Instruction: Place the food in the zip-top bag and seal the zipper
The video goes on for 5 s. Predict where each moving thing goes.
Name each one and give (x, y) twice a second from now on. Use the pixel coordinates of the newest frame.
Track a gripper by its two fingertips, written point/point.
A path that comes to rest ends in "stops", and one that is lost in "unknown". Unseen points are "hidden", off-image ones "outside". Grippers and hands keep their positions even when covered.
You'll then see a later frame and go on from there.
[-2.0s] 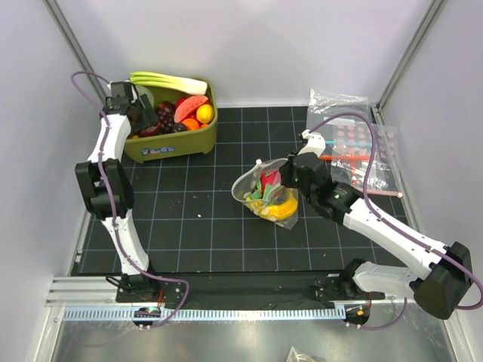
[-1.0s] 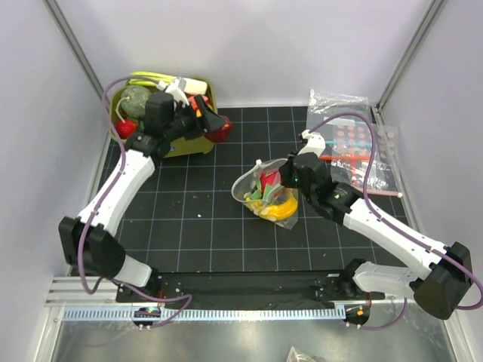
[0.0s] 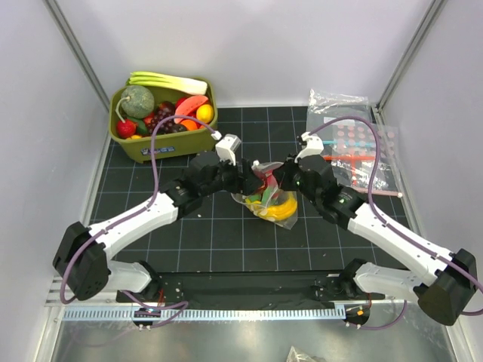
clear dotted zip-top bag: (269, 193) (270, 197) (271, 200) (272, 199) (272, 198) (244, 195) (267, 194) (262, 199) stops
dark red apple: (255, 182) (259, 188) (261, 192) (261, 193) (263, 192) (250, 190) (271, 186) (256, 191) stops
yellow banana bunch: (273, 207) (276, 210) (277, 213) (276, 213) (278, 211) (237, 213) (276, 207) (270, 215) stops
pink and green dragon fruit: (268, 186) (271, 190) (274, 193) (275, 193) (276, 192) (236, 193) (280, 194) (276, 202) stops
robot's left gripper: (246, 176)/(262, 181) (250, 180)/(266, 187) (256, 185)/(276, 196) (239, 173)/(262, 184) (245, 183)/(249, 185) (230, 179)/(230, 179) (236, 180)/(237, 181) (230, 175)/(250, 182) (200, 163)/(228, 164) (191, 118)/(218, 110) (185, 114)/(211, 111)

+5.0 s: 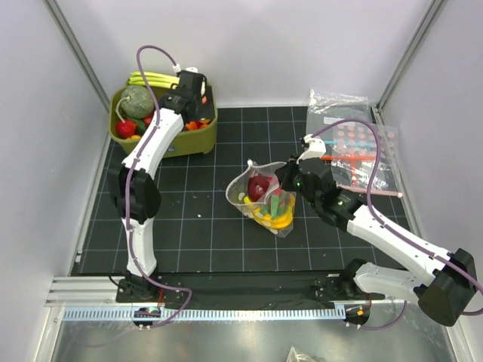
clear dotted zip-top bag: (263, 198) (263, 198) (264, 197) (264, 197) (264, 197) (264, 197) (264, 197) (264, 197) (264, 197) (268, 196) (276, 195)
yellow lemon: (205, 113) (205, 113) (205, 114) (204, 113) (199, 117) (202, 124) (229, 146) (253, 166) (263, 172) (267, 178) (274, 186)
yellow banana bunch: (269, 213) (269, 213) (270, 213) (270, 212) (270, 212) (270, 212) (270, 212) (270, 212) (270, 212) (274, 211) (282, 208)
pink and green dragon fruit: (275, 198) (275, 198) (275, 198) (275, 197) (275, 197) (275, 197) (275, 197) (275, 197) (275, 197) (278, 194) (284, 191)
robot's left gripper: (182, 118)/(208, 114) (187, 122)/(210, 115) (196, 122)/(214, 110) (200, 123)/(210, 115) (183, 103)/(193, 95) (200, 138)/(210, 131) (242, 172)/(254, 173) (247, 174)/(259, 179) (251, 173)/(263, 181) (254, 182)/(266, 189) (262, 190)/(273, 197)

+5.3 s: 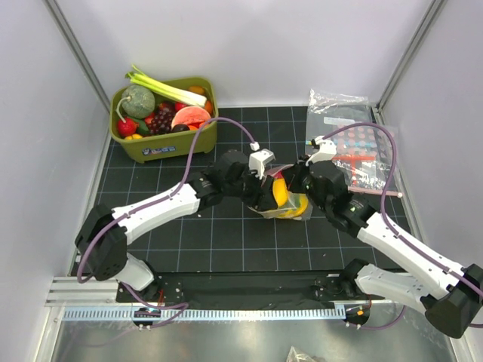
clear dotted zip-top bag: (280, 195) (280, 195) (278, 195) (272, 195) (256, 196) (240, 198) (236, 199) (241, 200) (235, 201) stops
dark red apple: hidden hidden (271, 185) (267, 186) (256, 187) (244, 188) (243, 190) (252, 194) (244, 199) (243, 209) (246, 215)
yellow lemon: (278, 192) (275, 188) (264, 197) (257, 200) (253, 196) (248, 191) (248, 194) (250, 204) (239, 210) (228, 209) (224, 205)
yellow banana bunch: (288, 206) (283, 208) (284, 208) (280, 208) (260, 209) (241, 210) (232, 211) (232, 213) (228, 215) (229, 214) (232, 212)
pink and green dragon fruit: (287, 189) (286, 189) (286, 189) (280, 191) (252, 198) (223, 205) (216, 205) (229, 197) (229, 194) (239, 196) (248, 197)
robot's left gripper: (268, 199)/(277, 206) (260, 189)/(276, 200) (245, 177)/(264, 188) (247, 181)/(255, 185) (235, 176)/(235, 176) (227, 175)/(227, 175) (223, 176)/(223, 176) (221, 176)/(221, 176) (220, 175)/(220, 175) (238, 171)/(238, 171) (244, 170)/(244, 170)
robot's right gripper: (283, 172)/(283, 172) (286, 172)/(286, 172) (287, 172)/(287, 172) (285, 172)/(285, 172) (267, 170)/(283, 171) (255, 180)/(270, 180) (260, 173)/(279, 172) (260, 181)/(267, 180) (242, 198)/(246, 196) (237, 201)/(238, 200) (229, 202)/(241, 193)

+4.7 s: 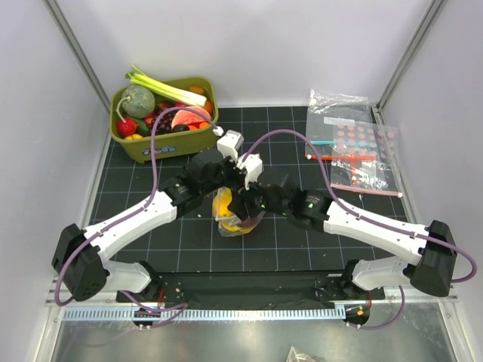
clear dotted zip-top bag: (237, 204) (237, 201) (241, 201) (242, 202) (243, 203) (243, 204) (243, 204) (242, 203) (244, 203) (246, 204) (248, 205)
yellow lemon: (224, 206) (224, 205) (226, 207) (226, 207) (227, 208) (228, 208) (228, 208) (227, 209) (229, 212) (233, 212) (234, 212)
pink and green dragon fruit: (247, 198) (248, 196) (252, 198) (253, 198) (254, 199) stops
robot's left gripper: (248, 172)/(248, 172) (244, 170)/(244, 170) (244, 170)/(244, 170) (247, 172)/(247, 172) (251, 175)/(251, 175) (253, 176)/(253, 177) (257, 183)/(257, 183) (249, 174)/(261, 185) (252, 176)/(255, 178) (262, 175)/(262, 175) (268, 180)/(268, 180)
robot's right gripper: (229, 207)/(239, 198) (235, 200)/(251, 189) (252, 178)/(272, 171) (262, 172)/(284, 166) (246, 181)/(263, 171) (253, 177)/(268, 166) (257, 174)/(264, 167) (259, 172)/(267, 165) (265, 170)/(271, 165) (265, 172)/(277, 162) (267, 172)/(277, 161)

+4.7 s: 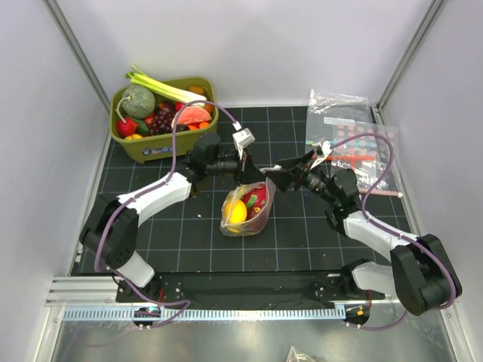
clear dotted zip-top bag: (248, 205) (248, 204) (247, 204) (246, 204) (246, 203) (245, 202) (245, 201) (242, 204) (236, 212) (232, 220) (235, 218)
dark red apple: (253, 216) (252, 216) (251, 216) (251, 216) (250, 215) (249, 215) (248, 215) (245, 218) (236, 228) (233, 234) (234, 232)
yellow lemon: (235, 212) (234, 212) (232, 213) (231, 212) (230, 211) (228, 210) (228, 210) (223, 212) (214, 219) (210, 226) (212, 222)
yellow banana bunch: (239, 212) (239, 211) (239, 210) (238, 209) (237, 208) (237, 207) (237, 207) (235, 208) (230, 212) (226, 219) (230, 216)
pink and green dragon fruit: (257, 199) (257, 199) (258, 199) (257, 199) (258, 198) (259, 198) (259, 198) (259, 202) (259, 213) (256, 217) (260, 218)
robot's left gripper: (267, 178)/(267, 178) (268, 180)/(268, 180) (264, 176)/(264, 176) (263, 176)/(263, 176) (263, 177)/(263, 177) (261, 173)/(261, 173) (259, 173)/(260, 174) (232, 161)/(246, 170) (234, 168)/(245, 183) (247, 179)/(254, 192) (254, 187)/(254, 188)
robot's right gripper: (266, 171)/(277, 161) (267, 175)/(275, 164) (270, 177)/(278, 166) (267, 176)/(275, 170) (266, 167)/(268, 165) (266, 168)/(270, 163) (266, 169)/(268, 167) (256, 176)/(256, 176) (255, 184)/(255, 184) (249, 193)/(249, 193) (249, 193)/(249, 193)

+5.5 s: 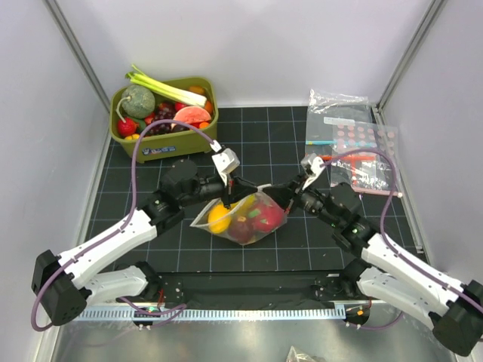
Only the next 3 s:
clear dotted zip-top bag: (241, 215) (286, 199) (281, 186) (249, 170) (216, 160) (205, 155) (205, 155)
dark red apple: (241, 230) (280, 211) (274, 197) (243, 182) (212, 172) (202, 168) (202, 168)
yellow lemon: (219, 219) (263, 197) (258, 183) (228, 169) (196, 161) hidden hidden
yellow banana bunch: (238, 211) (282, 200) (275, 189) (244, 176) (214, 171) (207, 170) (207, 170)
pink and green dragon fruit: (266, 216) (305, 206) (299, 193) (268, 178) (235, 167) (227, 164) (227, 164)
robot's left gripper: (256, 187)/(257, 187) (257, 186)/(257, 187) (257, 183)/(257, 184) (213, 163)/(213, 163) (160, 164)/(187, 152) (193, 164)/(219, 163) (207, 168)/(231, 168)
robot's right gripper: (265, 187)/(265, 187) (331, 172)/(331, 172) (343, 175)/(343, 175) (294, 153)/(294, 153) (248, 124)/(274, 129) (282, 154)/(307, 161) (286, 162)/(309, 171)

